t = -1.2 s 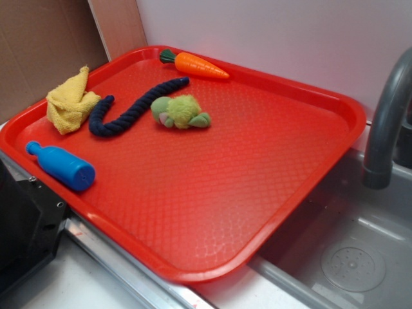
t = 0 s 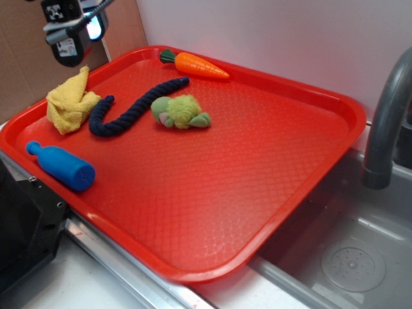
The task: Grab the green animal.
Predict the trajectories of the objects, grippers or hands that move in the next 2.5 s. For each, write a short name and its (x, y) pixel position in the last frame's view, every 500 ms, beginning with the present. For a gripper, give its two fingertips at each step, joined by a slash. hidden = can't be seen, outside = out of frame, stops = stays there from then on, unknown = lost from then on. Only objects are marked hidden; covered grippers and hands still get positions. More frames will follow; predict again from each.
green plush animal: (180, 112) (180, 112) (180, 112) (187, 110) (148, 72) (86, 18)
robot's right gripper: (101, 40)/(89, 59) (102, 40)/(90, 59) (168, 82)/(159, 101) (185, 111)/(176, 128) (160, 94)/(154, 108) (76, 23)/(82, 33)

